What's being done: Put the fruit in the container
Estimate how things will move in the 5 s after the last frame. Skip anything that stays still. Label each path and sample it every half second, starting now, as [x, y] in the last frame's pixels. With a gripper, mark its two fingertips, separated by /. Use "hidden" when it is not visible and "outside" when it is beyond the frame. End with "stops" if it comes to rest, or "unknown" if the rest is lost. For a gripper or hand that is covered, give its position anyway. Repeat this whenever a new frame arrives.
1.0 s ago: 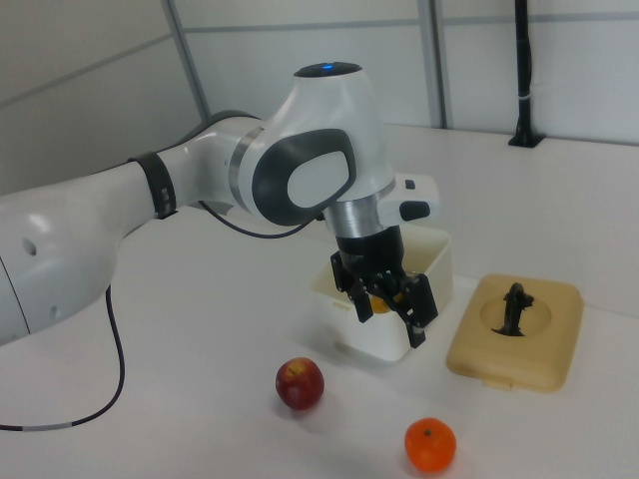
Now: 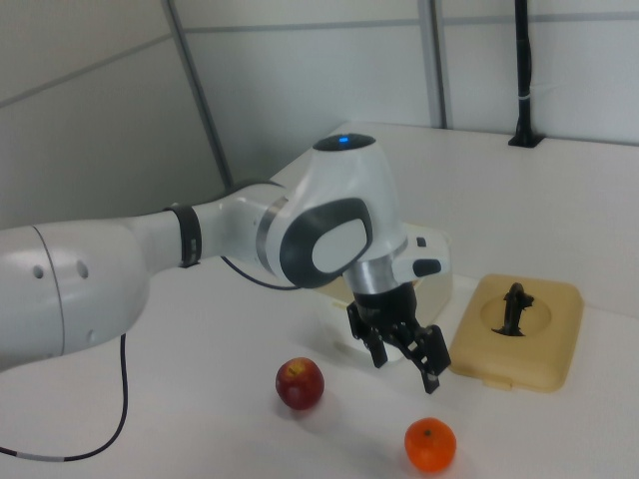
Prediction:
orange: [430, 445] [430, 445] [430, 445] [439, 442] [434, 421] [411, 376] [387, 330] [380, 315] stops
red apple: [300, 383] [300, 383] [300, 383] [300, 383] [300, 383] [300, 383] [300, 383] [300, 383] [300, 383] [300, 383] [305, 363]
gripper: [431, 386]/[384, 364] [445, 432]/[397, 413] [451, 453]/[403, 434] [453, 463]/[416, 449] [458, 425]/[424, 409] [421, 321]/[391, 302] [376, 292]/[354, 274] [375, 285]/[347, 262] [322, 324]/[291, 306] [302, 372]/[270, 357] [316, 396]/[284, 384]

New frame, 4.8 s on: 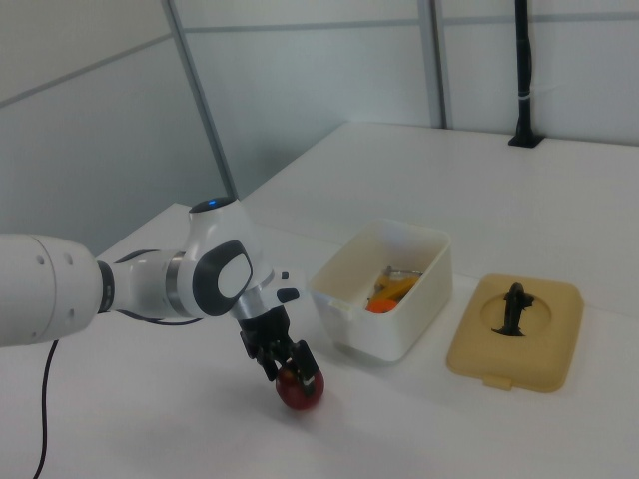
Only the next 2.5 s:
red apple: [300, 383] [312, 337] [325, 290] [336, 259] [338, 282] [340, 305]
gripper: [310, 391]/[277, 378] [321, 375]/[290, 363] [311, 286]/[280, 268] [359, 278]/[331, 256] [375, 290]/[348, 265] [360, 302]/[330, 283]

